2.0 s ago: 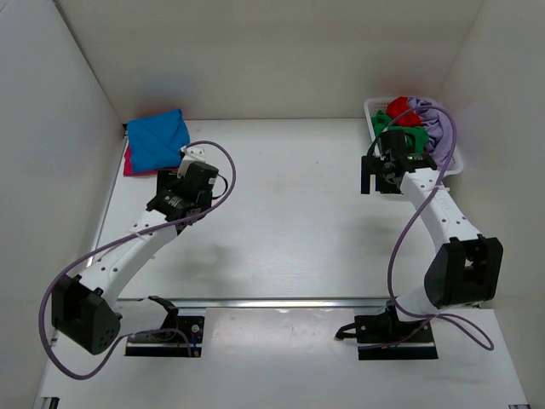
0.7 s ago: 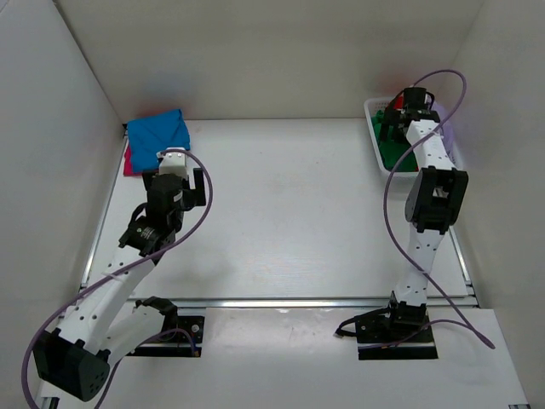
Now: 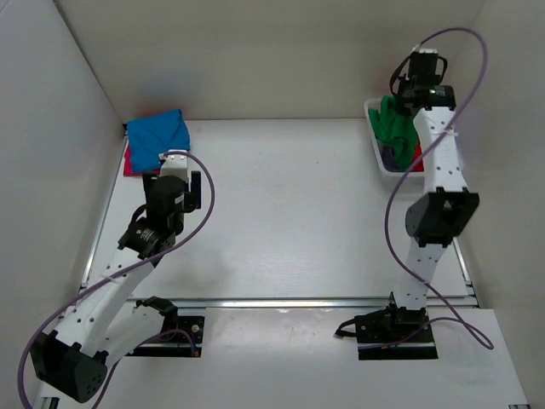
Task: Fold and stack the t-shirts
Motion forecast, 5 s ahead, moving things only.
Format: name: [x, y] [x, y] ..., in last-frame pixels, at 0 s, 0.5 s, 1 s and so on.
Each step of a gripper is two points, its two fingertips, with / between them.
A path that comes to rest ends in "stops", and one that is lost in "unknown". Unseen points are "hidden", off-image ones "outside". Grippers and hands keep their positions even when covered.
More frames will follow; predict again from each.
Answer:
green t-shirt: [399, 128] [307, 143] [258, 228] [256, 232] [252, 225] [227, 195] [219, 191] [224, 185] [233, 175] [230, 160] [244, 197]
robot's left gripper: [160, 185]/[192, 186] [164, 176]/[195, 176] [195, 206]/[218, 209] [210, 247]/[236, 250] [231, 248]/[231, 248] [219, 115]/[219, 115] [217, 116]/[217, 116] [207, 107]/[207, 107] [198, 105]/[198, 105] [131, 98]/[131, 98] [116, 151]/[116, 151]
robot's right gripper: [402, 107]/[403, 107] [329, 107]/[334, 106] [310, 168]/[333, 168] [314, 187]/[337, 187] [316, 198]/[338, 198] [304, 216]/[323, 213] [265, 217]/[275, 211] [260, 211]/[273, 206] [270, 220]/[270, 220] [353, 137]/[353, 137] [379, 156]/[379, 156]

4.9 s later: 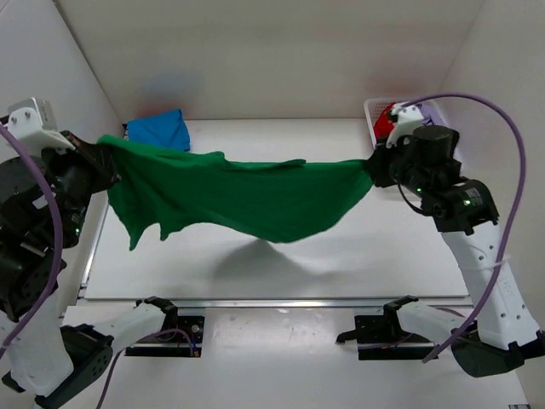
green t-shirt: [234, 189] [272, 219] [272, 215] [272, 212] [272, 212] [272, 212] [272, 212] [273, 212] [273, 211] [274, 211] [232, 166]
robot's left gripper: [109, 145]/[109, 145] [171, 173]/[171, 173] [160, 180]/[182, 173] [174, 238]/[181, 236] [169, 254]/[182, 250] [165, 258]/[177, 253] [169, 256]/[179, 252] [182, 251]/[182, 251] [187, 214]/[187, 214] [190, 219]/[190, 219] [155, 119]/[155, 119]
robot's right gripper: [366, 162]/[366, 162] [346, 149]/[346, 149] [331, 135]/[352, 130] [337, 222]/[357, 219] [334, 231]/[353, 229] [338, 228]/[356, 227] [338, 228]/[355, 226] [329, 256]/[345, 254] [323, 276]/[338, 276] [318, 277]/[318, 277] [346, 201]/[346, 201]

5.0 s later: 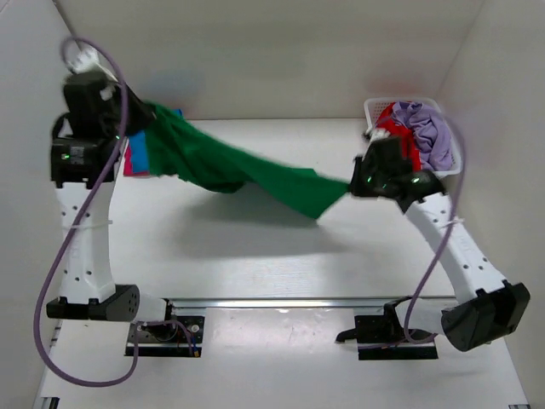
green t-shirt: [228, 163] [219, 187] [209, 212] [254, 230] [268, 211] [268, 189] stops
robot's left gripper: [149, 106]/[149, 106] [122, 100]/[122, 100] [66, 157]/[66, 157] [154, 129]/[154, 129] [208, 135]/[210, 134] [179, 123]/[201, 110] [185, 235]/[210, 229] [204, 278]/[223, 270] [217, 282]/[228, 277] [219, 280]/[219, 280] [212, 282]/[212, 282]
robot's right gripper: [348, 188]/[348, 188] [368, 145]/[368, 145] [397, 165]/[397, 165] [374, 144]/[374, 144] [336, 136]/[338, 136] [346, 116]/[373, 116] [354, 207]/[380, 206] [356, 220]/[380, 221] [357, 217]/[380, 221] [361, 221]/[374, 224] [364, 226]/[364, 226]

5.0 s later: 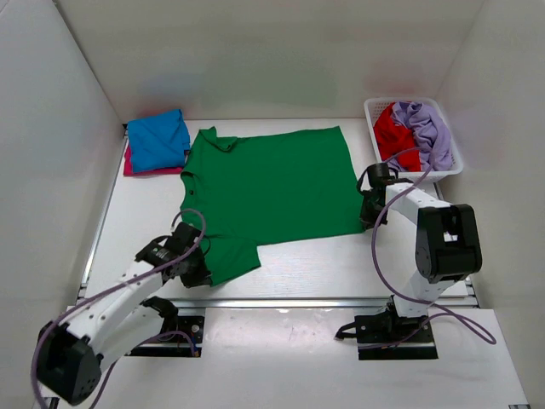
robot's left gripper: [212, 282]/[212, 282] [200, 266]/[200, 266] [202, 223]/[202, 223] [206, 193]/[206, 193] [205, 183]/[205, 183] [205, 173]/[205, 173] [201, 169]/[215, 160] [191, 194]/[204, 187] [190, 237]/[203, 231] [182, 237]/[197, 227] [184, 228]/[196, 219]
robot's right gripper: [364, 226]/[364, 226] [365, 245]/[365, 245] [366, 223]/[366, 223] [363, 211]/[363, 211] [363, 206]/[363, 206] [362, 199]/[362, 199] [351, 194]/[372, 197] [351, 198]/[375, 202] [349, 214]/[368, 218] [348, 212]/[366, 216] [348, 209]/[365, 214]

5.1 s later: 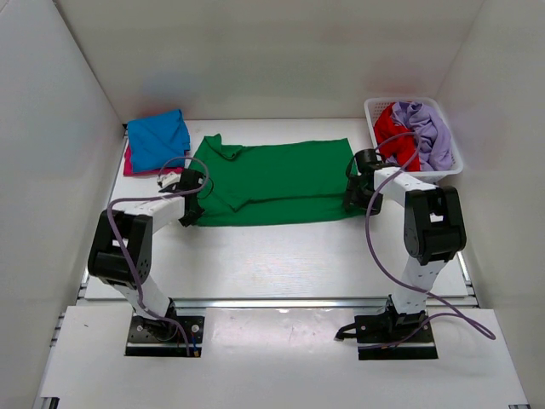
green t-shirt: [273, 184] [273, 191] [273, 216] stops
robot's left gripper: [191, 220]/[193, 218] [188, 232]/[189, 232] [186, 256]/[187, 256] [172, 231]/[187, 221] [193, 172]/[205, 165] [205, 155]/[218, 148] [214, 166]/[224, 160] [203, 166]/[214, 163] [188, 196]/[201, 191] [198, 184]/[213, 176] [211, 162]/[224, 155]
robot's right gripper: [350, 210]/[363, 213] [355, 215]/[356, 215] [358, 250]/[359, 251] [356, 230]/[375, 235] [348, 195]/[364, 201] [344, 186]/[359, 192] [344, 186]/[360, 192] [343, 184]/[359, 190] [346, 181]/[362, 188] [343, 182]/[360, 188] [337, 179]/[354, 185]

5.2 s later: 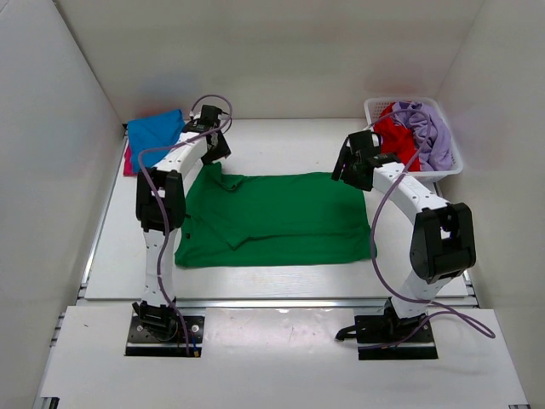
robot's left gripper: [212, 161]/[226, 155] [210, 167]/[223, 161] [218, 152]/[222, 151] [214, 162]/[223, 158] [212, 165]/[224, 160] [220, 163]/[220, 163] [219, 151]/[219, 151] [217, 144]/[217, 144] [216, 145]/[216, 145] [210, 142]/[210, 142] [212, 165]/[212, 165]
robot's right gripper: [337, 178]/[354, 184] [337, 176]/[354, 182] [337, 179]/[353, 184] [334, 165]/[351, 170] [333, 171]/[350, 176] [335, 168]/[352, 174] [338, 163]/[354, 171] [343, 170]/[358, 178] [348, 168]/[356, 172] [353, 171]/[353, 171] [350, 172]/[350, 172]

